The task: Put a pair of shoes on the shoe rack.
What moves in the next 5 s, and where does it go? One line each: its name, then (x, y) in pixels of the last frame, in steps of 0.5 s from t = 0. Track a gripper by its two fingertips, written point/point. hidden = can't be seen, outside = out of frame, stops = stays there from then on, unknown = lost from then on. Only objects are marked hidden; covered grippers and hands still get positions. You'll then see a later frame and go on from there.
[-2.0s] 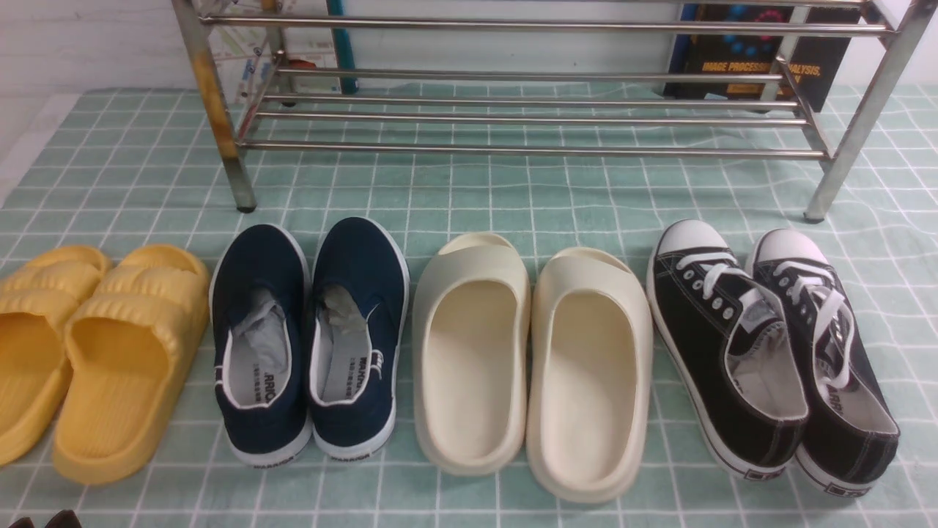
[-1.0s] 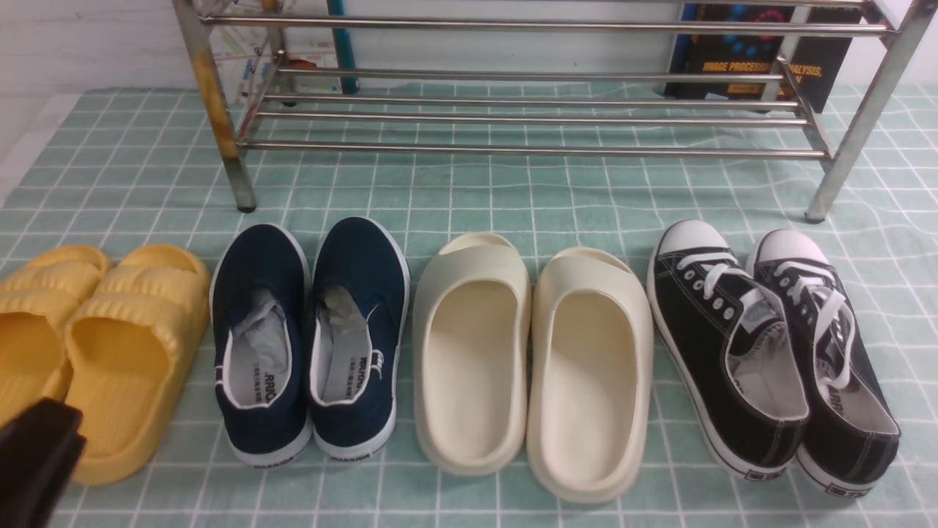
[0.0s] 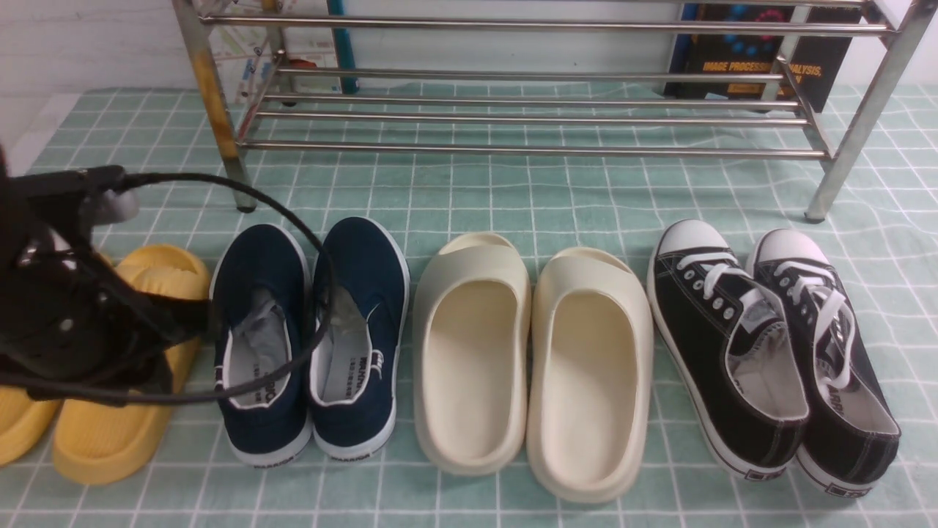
navy canvas shoe: (262, 345) (262, 345) (287, 262) (312, 181) (330, 115) (339, 109) (339, 115) (339, 116) (337, 114) (332, 107) (326, 104)
robot's left gripper: (134, 386)/(174, 380) (226, 395)/(266, 381) (231, 346)/(235, 345) (277, 205)/(281, 205) (310, 132)/(314, 131) (320, 116)/(323, 115) (309, 114)/(333, 106) (292, 128)/(308, 125) (346, 161)/(346, 161) (330, 153)/(336, 151) (274, 74)/(330, 67)

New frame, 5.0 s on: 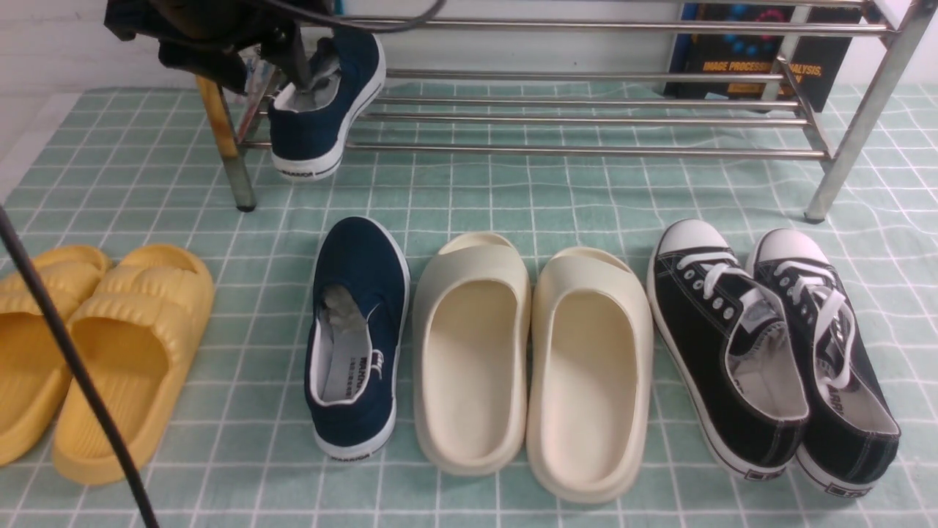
navy canvas shoe: (325, 104) (325, 104) (330, 104) (339, 103) (348, 103) stops
navy canvas shoe: (356, 337) (356, 337) (367, 304) (390, 232) (413, 161) (423, 134) (432, 114) (440, 94) (432, 95) (429, 106) (424, 107)
metal shoe rack: (538, 79) (538, 79) (542, 79) (550, 78) (559, 78) stops
robot's left gripper: (275, 78)/(331, 71) (302, 368)/(348, 363) (336, 401)/(353, 398) (372, 187)/(373, 187) (366, 203)/(367, 202) (375, 165)/(376, 165) (414, 130)/(415, 130) (425, 127)/(426, 127) (410, 120)/(412, 119) (405, 123)/(424, 114) (380, 40)/(394, 35)

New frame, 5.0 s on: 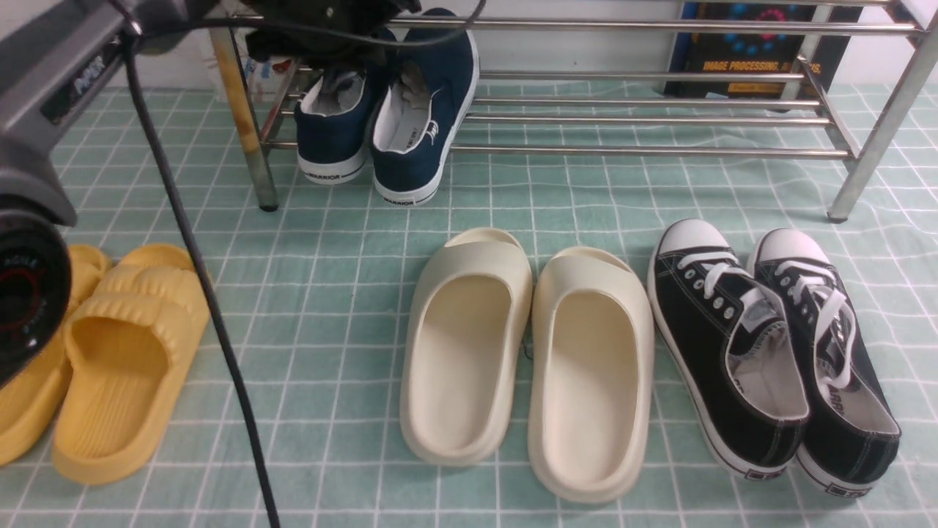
robot's left gripper: (384, 49)/(401, 42) (369, 152)/(369, 152) (417, 180)/(417, 180) (429, 124)/(429, 124) (420, 111)/(421, 111) (314, 73)/(340, 71) outside outside outside outside (49, 523)/(49, 523)

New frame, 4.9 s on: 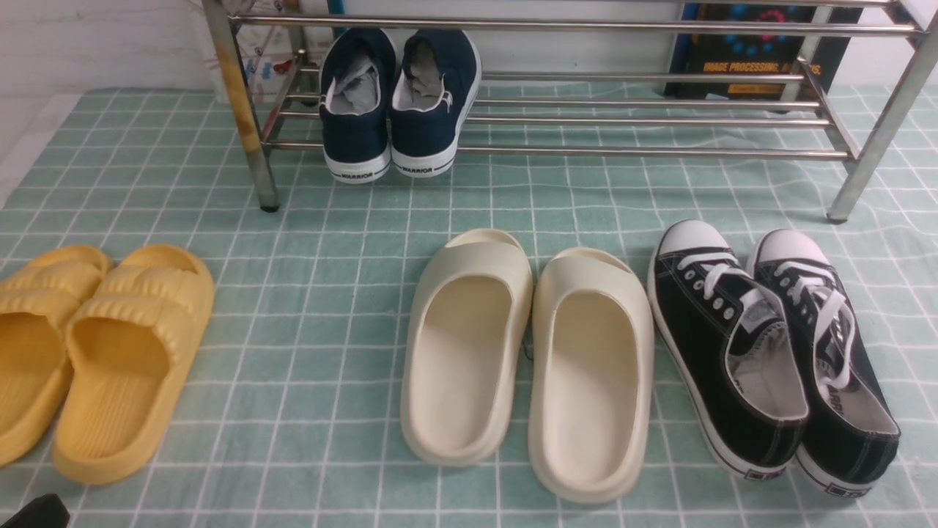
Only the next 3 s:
robot's left gripper: (46, 516)/(46, 516) outside stops

